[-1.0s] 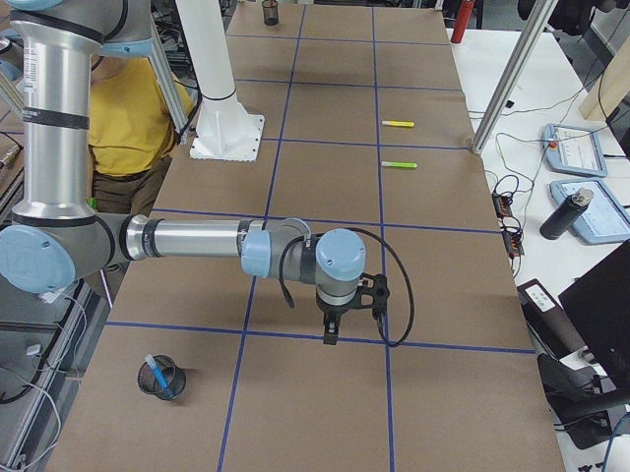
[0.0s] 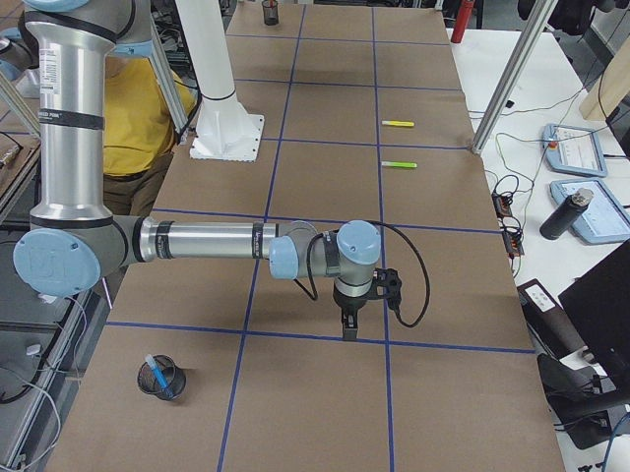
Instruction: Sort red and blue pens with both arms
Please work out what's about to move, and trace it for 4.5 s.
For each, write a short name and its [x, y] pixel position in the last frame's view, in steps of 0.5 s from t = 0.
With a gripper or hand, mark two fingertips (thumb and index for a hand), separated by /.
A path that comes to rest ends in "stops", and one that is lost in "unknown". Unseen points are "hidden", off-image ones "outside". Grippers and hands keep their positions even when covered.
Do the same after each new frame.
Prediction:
human hand: outside outside outside [158, 160]/[161, 171] [137, 173]/[139, 183] [116, 186]/[117, 195] [99, 198]/[99, 206] [100, 198]/[102, 208] [102, 198]/[105, 210] [103, 198]/[108, 211]
robot's right gripper: [346, 304]/[347, 337] [345, 314]/[348, 348] [348, 315]/[352, 348] [345, 317]/[348, 350] [338, 322]/[341, 355] [338, 321]/[340, 355] [337, 320]/[339, 353] [337, 320]/[339, 353] [339, 316]/[341, 349] [340, 311]/[344, 344]

